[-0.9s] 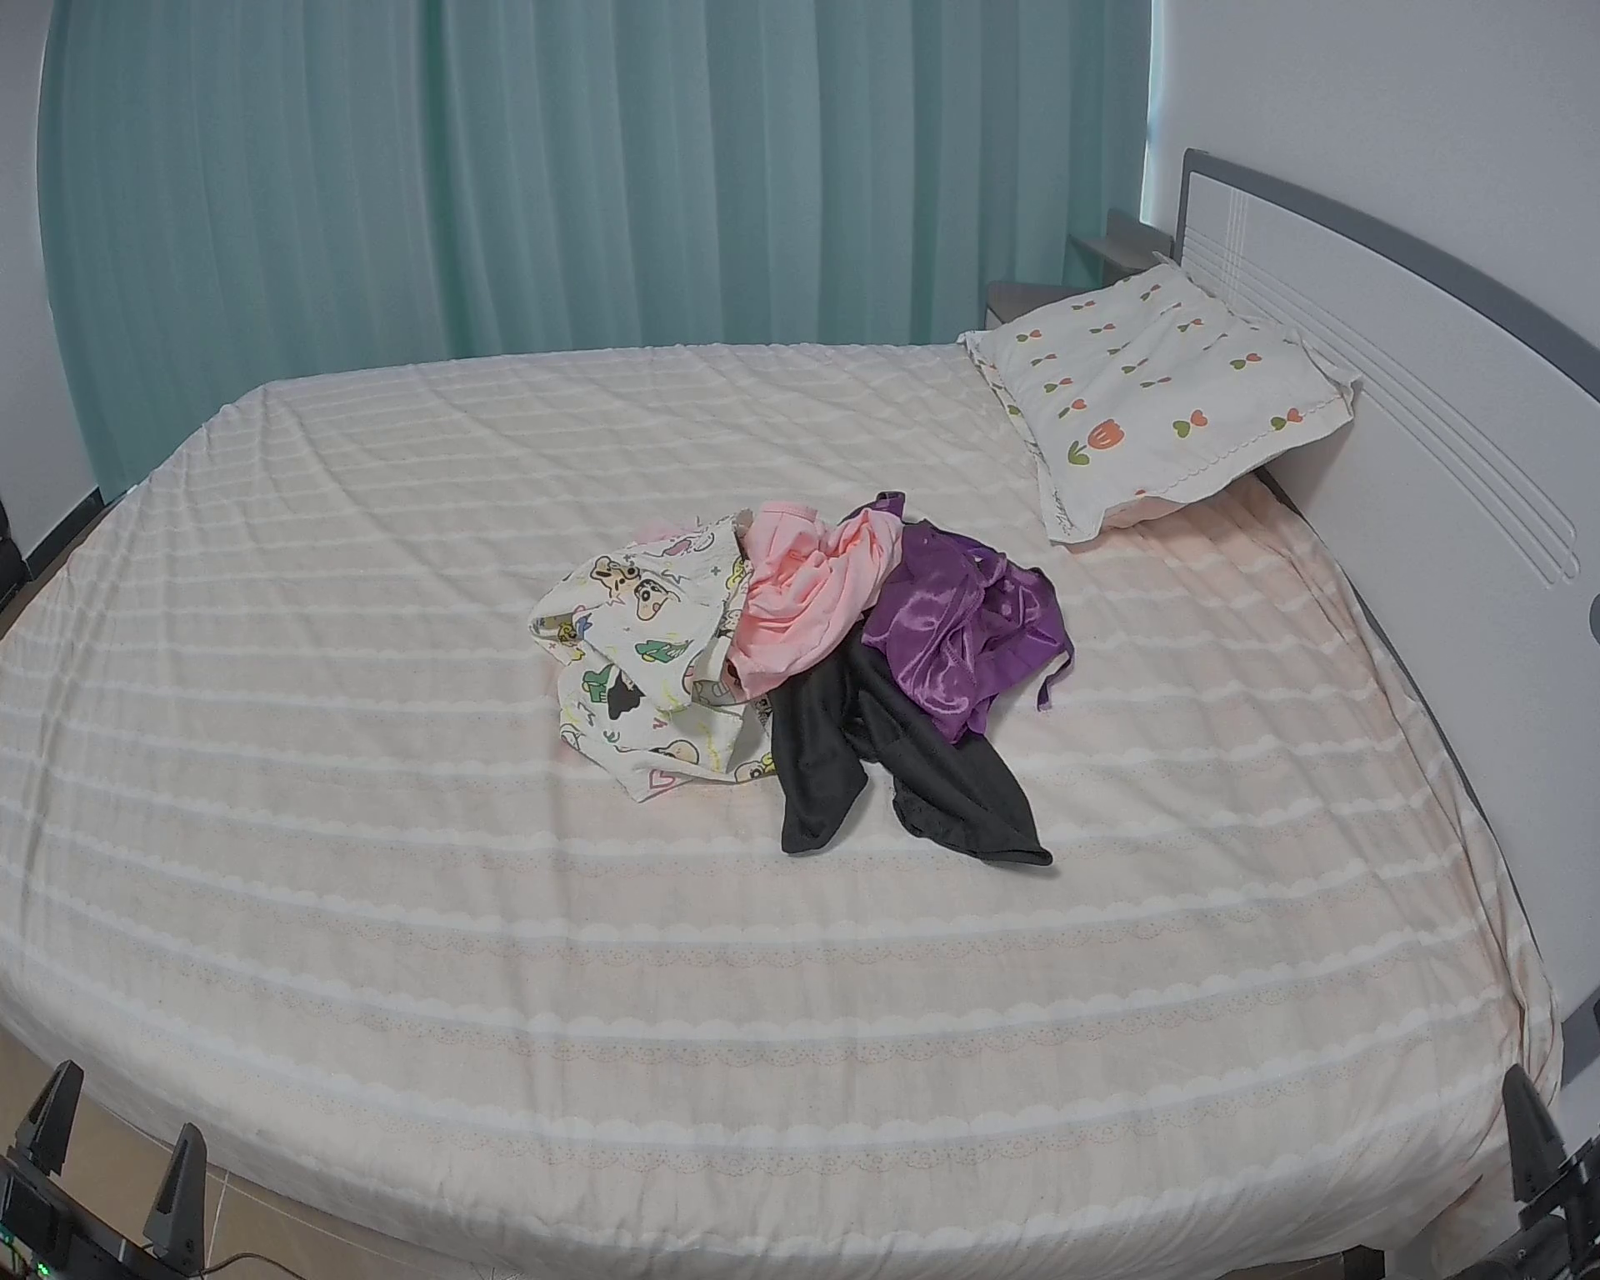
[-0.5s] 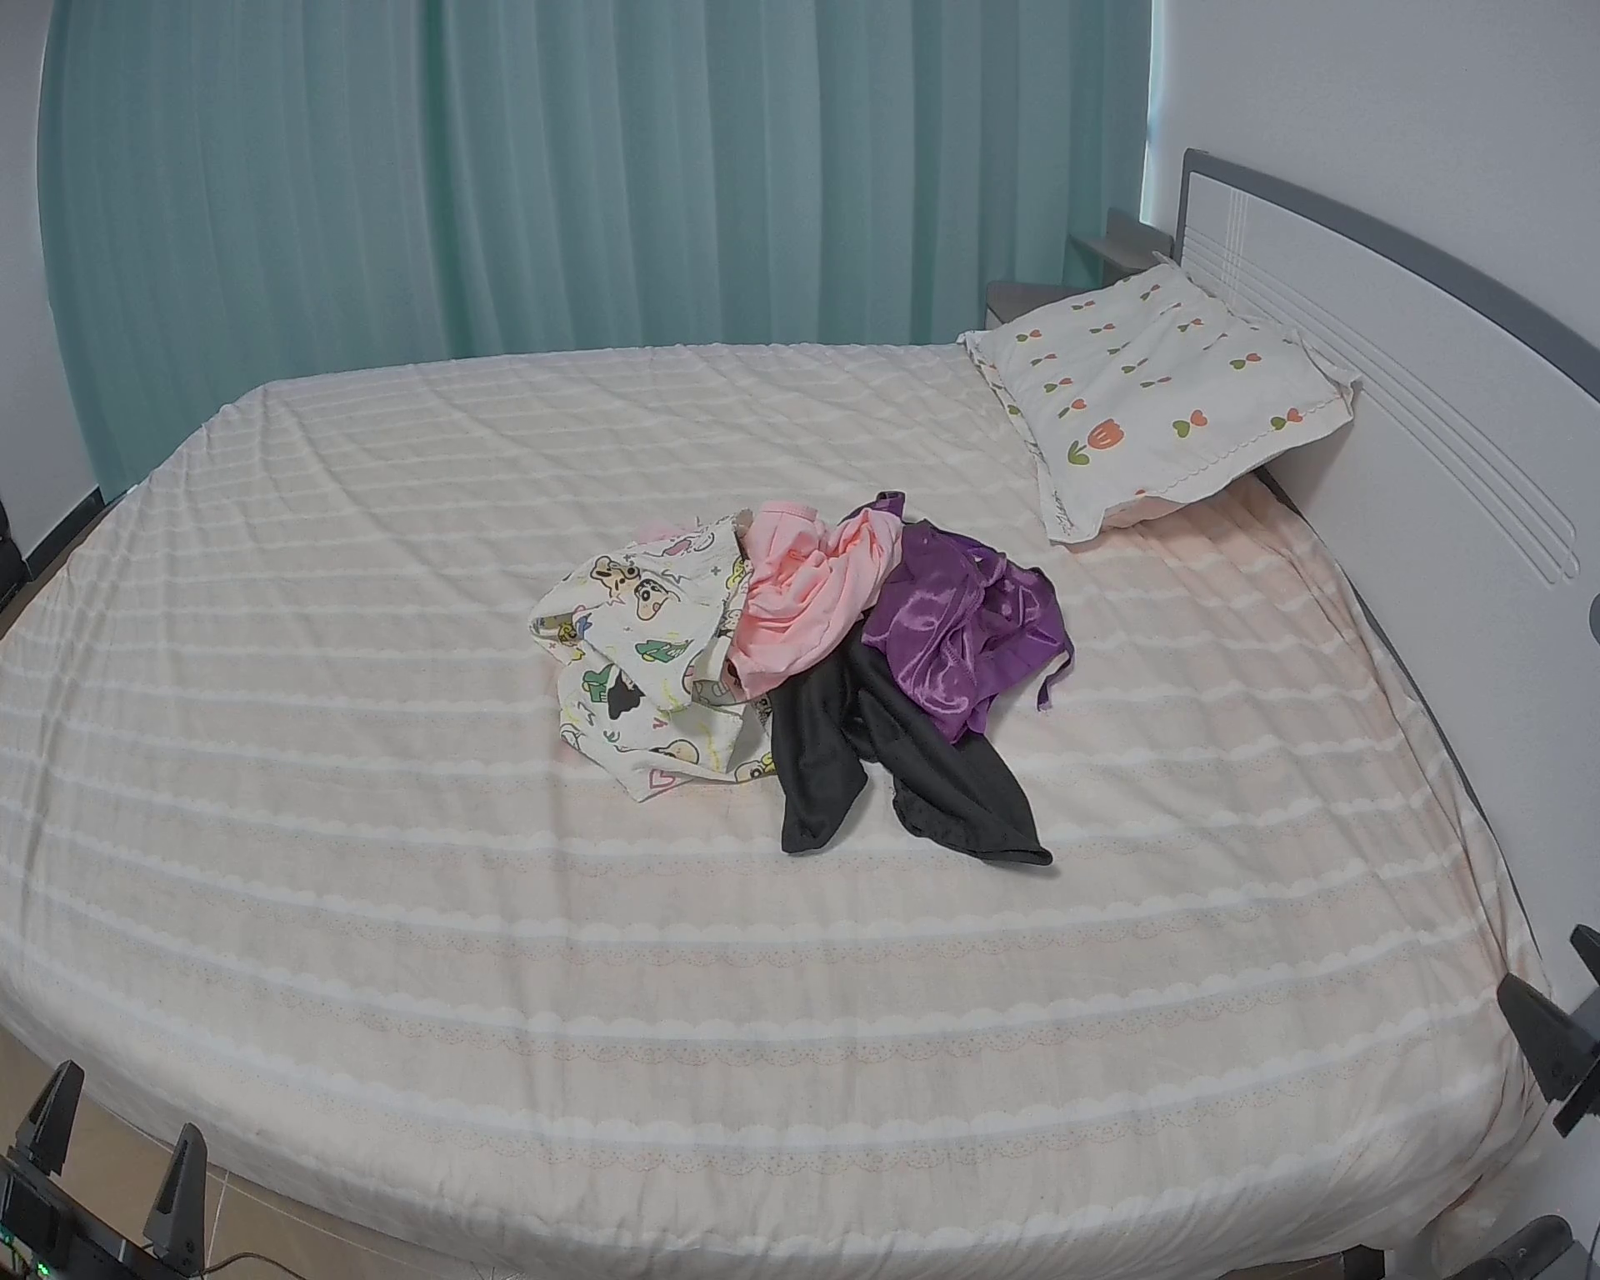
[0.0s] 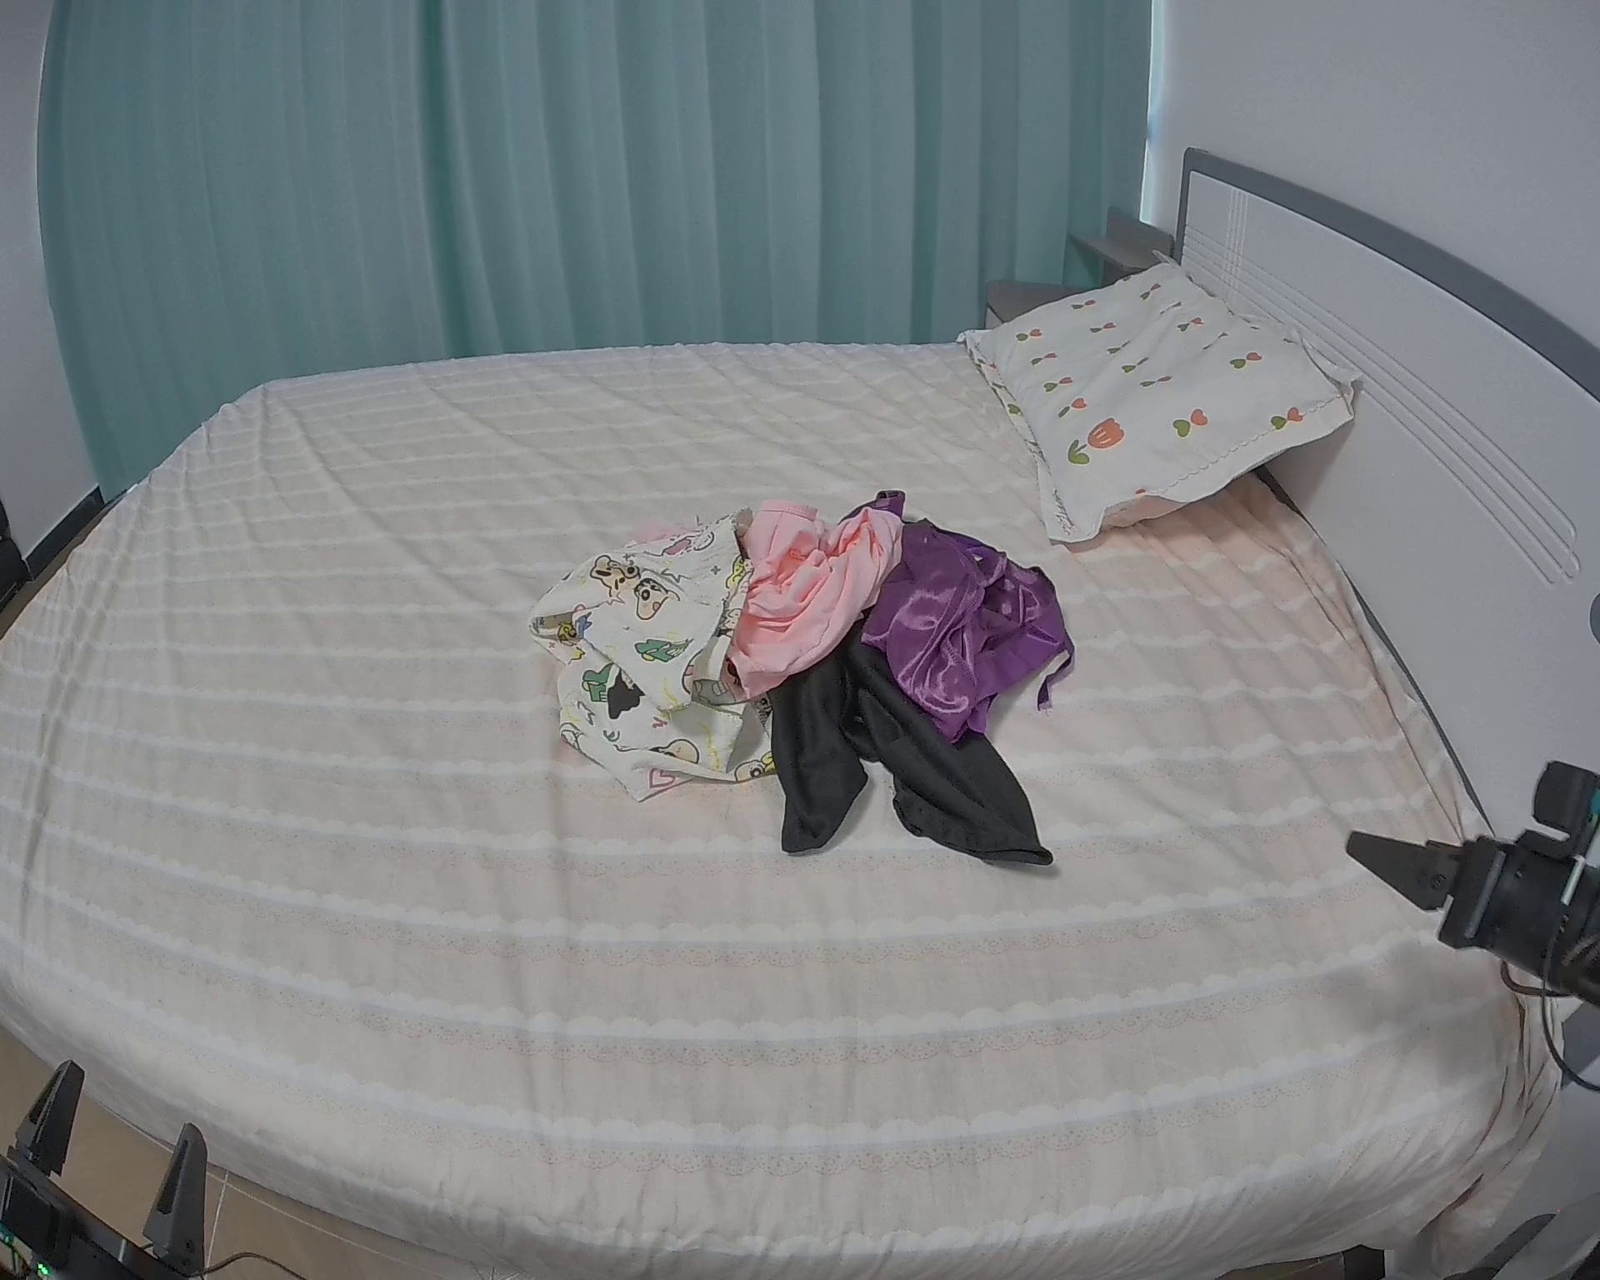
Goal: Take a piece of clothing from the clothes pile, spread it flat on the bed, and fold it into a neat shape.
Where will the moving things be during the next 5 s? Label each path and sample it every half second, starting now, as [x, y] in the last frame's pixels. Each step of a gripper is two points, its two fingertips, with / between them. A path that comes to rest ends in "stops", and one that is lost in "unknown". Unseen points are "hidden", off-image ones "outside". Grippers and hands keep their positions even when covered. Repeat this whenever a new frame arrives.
robot's left gripper: [78, 1067]/[193, 1129] [78, 1067]/[192, 1129] [78, 1067]/[193, 1129] [78, 1067]/[193, 1129] [78, 1067]/[193, 1129] [78, 1066]/[193, 1129] [75, 1062]/[181, 1119] [91, 954]/[188, 1008] [300, 877]/[421, 898] [516, 794]/[643, 766] [667, 771]/[782, 739]
robot's right gripper: [1358, 835]/[1431, 845] [1144, 756]/[1234, 805] [1029, 769]/[1119, 823] [943, 765]/[1034, 814] [995, 813]/[1001, 817] [1034, 824]/[1040, 829] [1050, 843]/[1055, 848] stops

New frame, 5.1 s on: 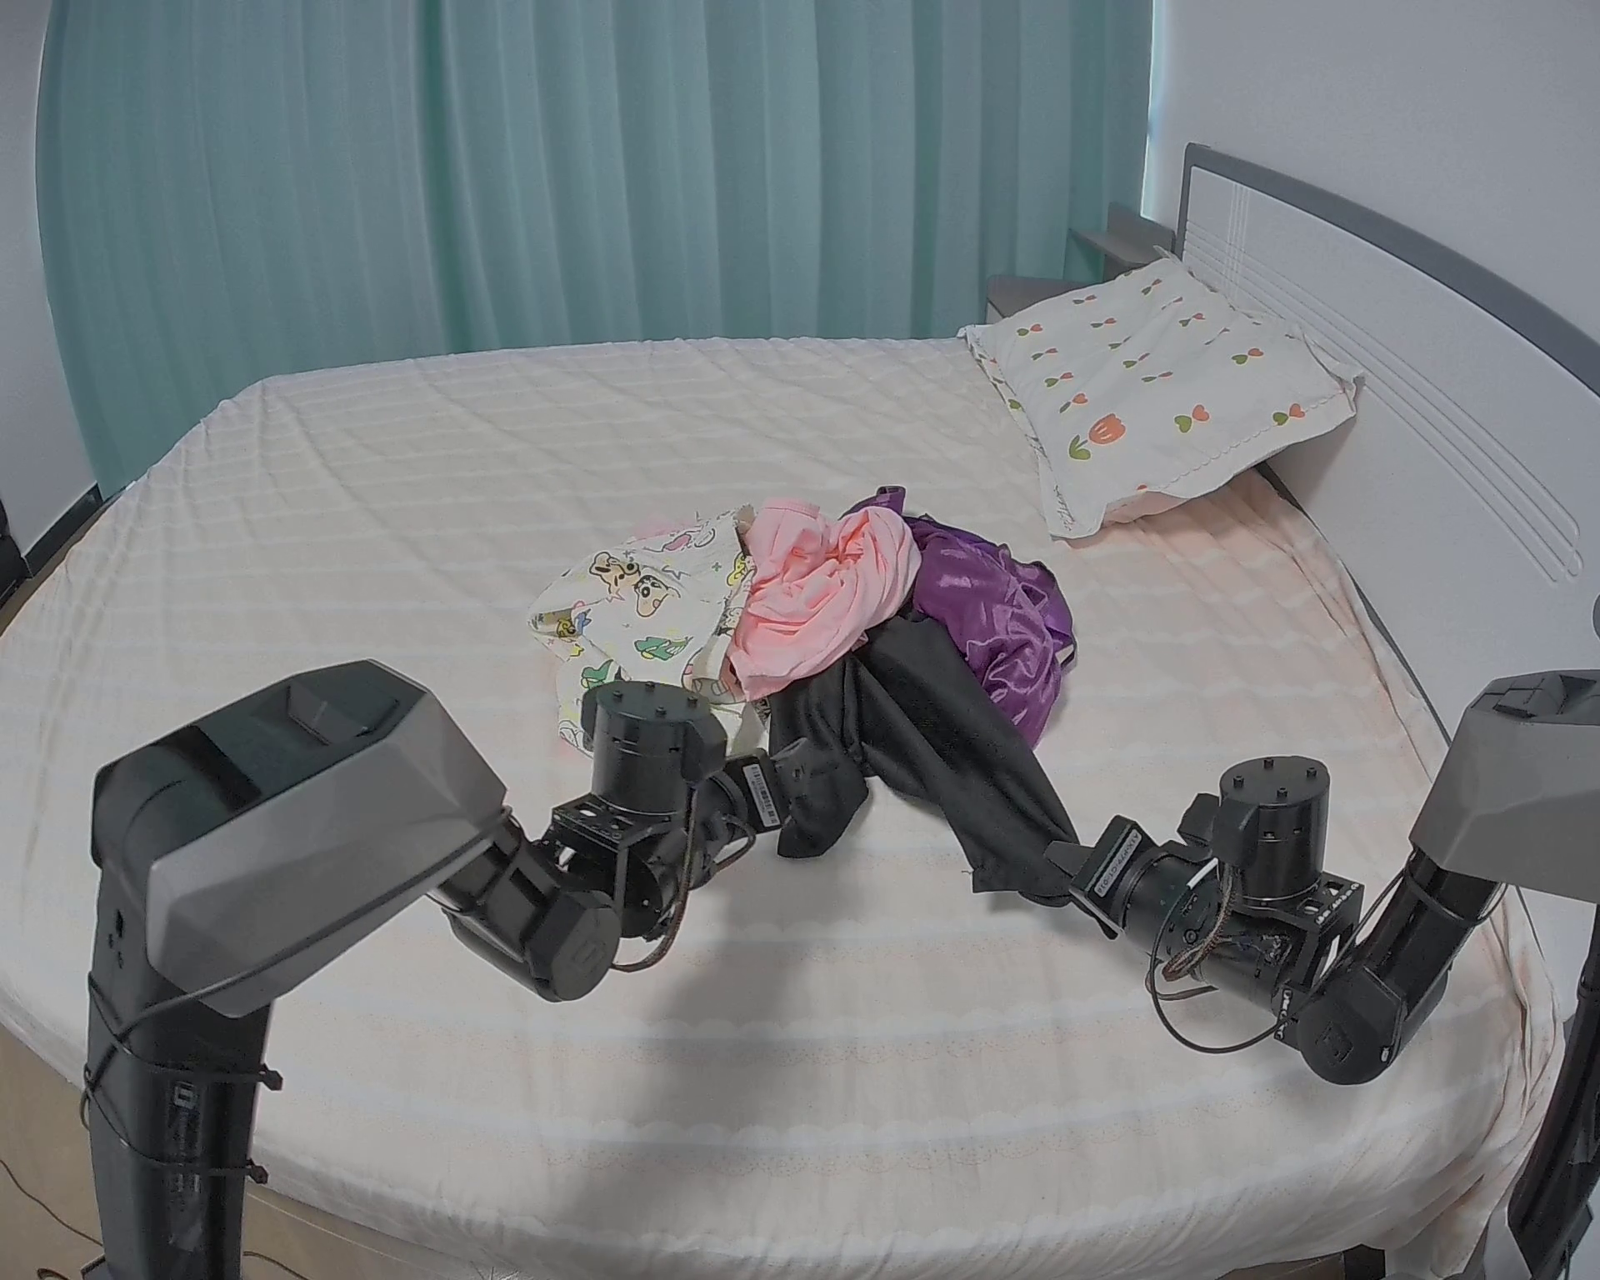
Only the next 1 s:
robot's left gripper: [687, 778]/[801, 748] [759, 795]/[868, 771] [809, 798]/[816, 797]

